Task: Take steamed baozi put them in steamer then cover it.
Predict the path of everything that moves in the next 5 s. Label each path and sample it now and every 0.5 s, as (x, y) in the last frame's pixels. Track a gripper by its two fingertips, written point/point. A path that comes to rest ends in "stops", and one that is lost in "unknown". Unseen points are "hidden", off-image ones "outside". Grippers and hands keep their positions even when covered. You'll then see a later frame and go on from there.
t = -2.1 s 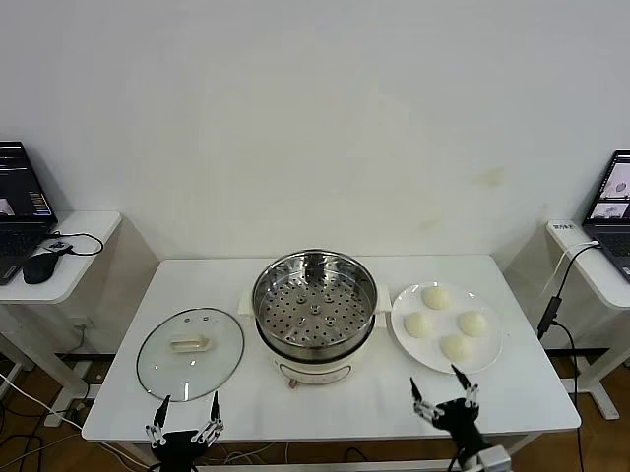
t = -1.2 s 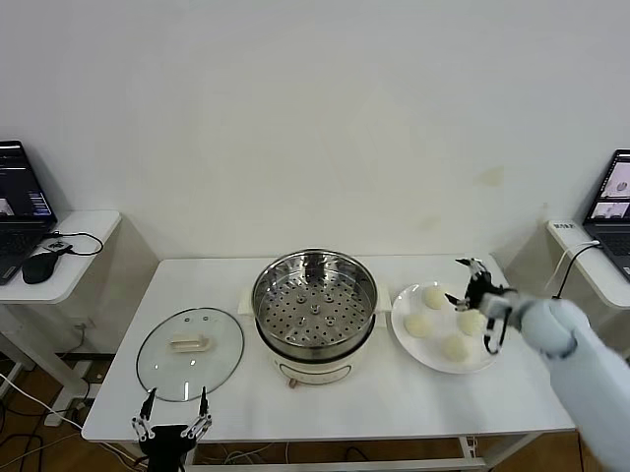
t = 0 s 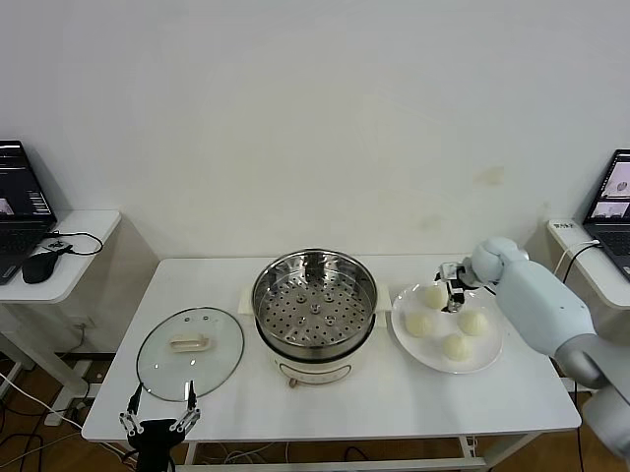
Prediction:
white baozi: (435, 297) (435, 297) (435, 295) (438, 289) (427, 265) (384, 243) (329, 252) (312, 271) (309, 282) stops
left gripper: (142, 382)/(192, 380) (143, 381)/(192, 379) (143, 380)/(193, 378) (143, 380)/(193, 378) (147, 376)/(197, 374) (146, 371)/(196, 369) (141, 368)/(192, 366) (140, 369)/(190, 366) (143, 369)/(193, 366) (143, 367)/(193, 364) (142, 360)/(193, 358)
right gripper: (442, 310)/(434, 280) (440, 308)/(434, 284) (441, 304)/(437, 284) (442, 297)/(439, 279) (431, 273)/(428, 253) (391, 250)/(384, 230) (341, 257)/(327, 239) (326, 274)/(307, 259) (325, 285)/(302, 272) (331, 284)/(298, 260) (370, 278)/(343, 247)

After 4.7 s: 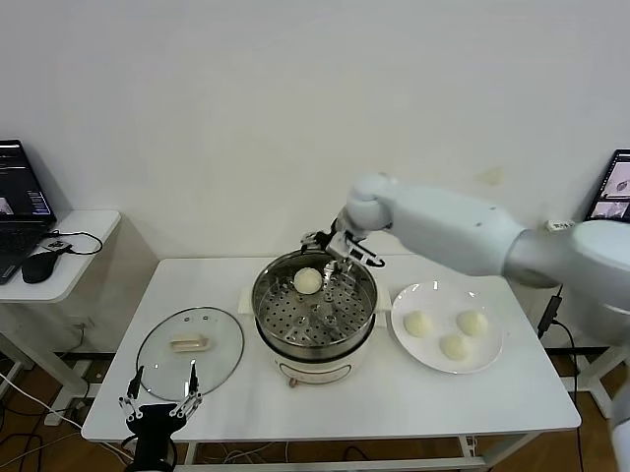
white baozi: (418, 324) (418, 324) (418, 324) (418, 324) (418, 324) (418, 323) (417, 317) (415, 295) (382, 251) (313, 263) (282, 293)
left gripper: (143, 365)/(193, 362) (141, 356)/(192, 355) (138, 354)/(189, 354) (134, 356)/(184, 357) (132, 357)/(182, 358) (132, 358)/(182, 359) (132, 358)/(182, 358) (132, 355)/(183, 355) (132, 351)/(182, 351) (127, 349)/(178, 348) (128, 348)/(179, 347)
right gripper: (335, 275)/(301, 250) (401, 280)/(380, 245) (438, 302)/(424, 265) (442, 328)/(431, 293) (430, 337)/(421, 304) (422, 335)/(416, 305) (420, 328)/(415, 303) (418, 308)/(412, 281) (386, 264)/(381, 235) (322, 274)/(313, 248) (287, 306)/(276, 280)

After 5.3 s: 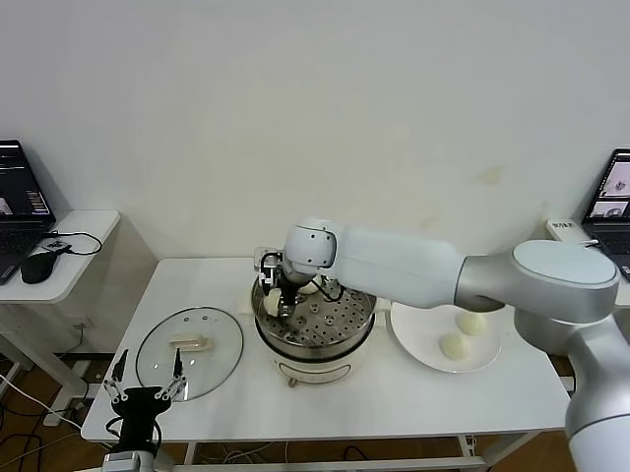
white baozi: (455, 346) (455, 346) (455, 346) (455, 346) (455, 346) (455, 346) (454, 345) (454, 341) (447, 314) (416, 285) (362, 299)
right gripper: (282, 319)/(269, 291) (300, 299)/(286, 264) (401, 293)/(387, 255) (443, 327)/(429, 290) (486, 362)/(471, 324) (471, 362)/(459, 326) (460, 360)/(452, 329) (458, 353)/(452, 329) (451, 324)/(447, 302) (421, 293)/(414, 272) (373, 303)/(357, 285)

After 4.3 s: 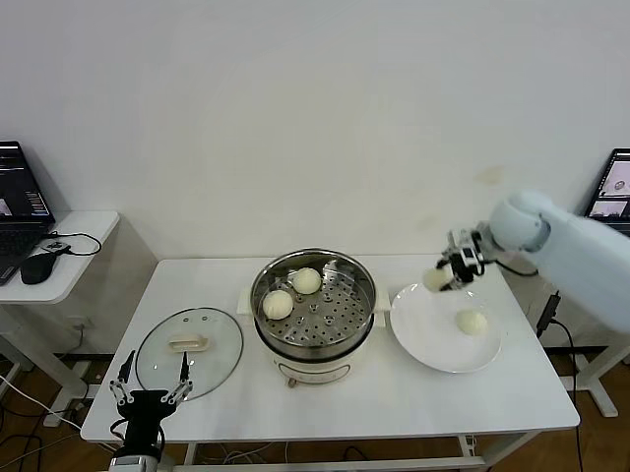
white baozi: (437, 279) (383, 293) (330, 307) (308, 317) (308, 324) stops
left gripper: (134, 350)/(185, 351) (129, 351)/(181, 351) (125, 352)/(177, 351) (121, 352)/(174, 351) (118, 353)/(171, 351) (120, 352)/(172, 350) (126, 349)/(177, 349) (126, 351)/(177, 352) stops
right gripper: (440, 289)/(437, 266) (392, 299)/(380, 280) (344, 309)/(323, 293) (329, 312)/(301, 294) (336, 310)/(303, 287) (373, 302)/(346, 271) (448, 300)/(433, 264) (476, 318)/(464, 283) (482, 332)/(474, 300) (477, 333)/(472, 306) (475, 329)/(472, 305)

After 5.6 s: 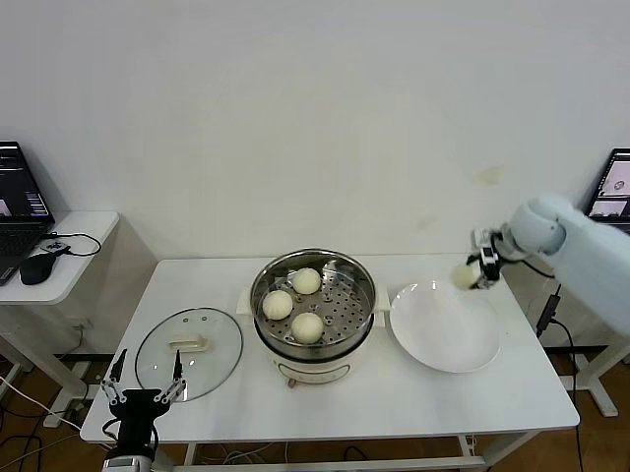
white baozi: (466, 276) (395, 267) (349, 270) (341, 291) (339, 300) stops
left gripper: (127, 348)/(178, 349) (123, 350)/(176, 350) (121, 351)/(174, 351) (121, 351)/(174, 351) (122, 351)/(175, 351) (125, 349)/(177, 349) (133, 350)/(182, 352) (146, 351)/(180, 364) (157, 348)/(178, 371) (166, 332)/(179, 357) (178, 318)/(188, 342)
right gripper: (470, 287)/(467, 263) (401, 279)/(398, 252) (357, 282)/(353, 255) (349, 303)/(344, 276) (346, 309)/(341, 279) (344, 292)/(343, 255) (366, 281)/(375, 238) (422, 295)/(451, 272) (470, 311)/(514, 306) (486, 336)/(532, 334) (494, 347)/(541, 347)

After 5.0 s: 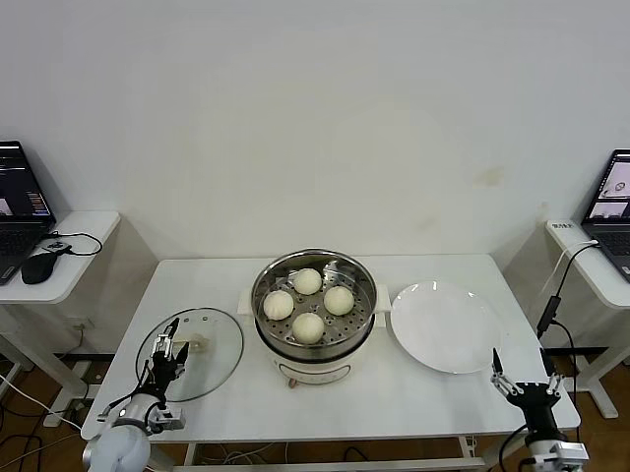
glass lid with cream handle: (190, 354) (190, 354) (188, 353) (172, 346) (160, 323) (191, 304) (242, 293) (280, 289) (308, 291) (312, 296) (314, 298)
left gripper: (178, 318)/(188, 342) (180, 310)/(188, 342) (186, 318)/(185, 339) (169, 310)/(166, 333) (156, 285)/(153, 308) (187, 263)/(185, 288) (239, 251)/(237, 277) (273, 248)/(272, 272) (301, 251)/(301, 273) (308, 257)/(307, 279) (311, 259)/(311, 280)
right gripper: (494, 347)/(541, 347) (498, 350)/(544, 351) (495, 354)/(542, 354) (490, 354)/(537, 353) (479, 355)/(524, 352) (464, 356)/(508, 352) (448, 358)/(491, 352) (447, 358)/(490, 351) (445, 362)/(487, 354) (443, 363)/(485, 355) (440, 365)/(482, 357)

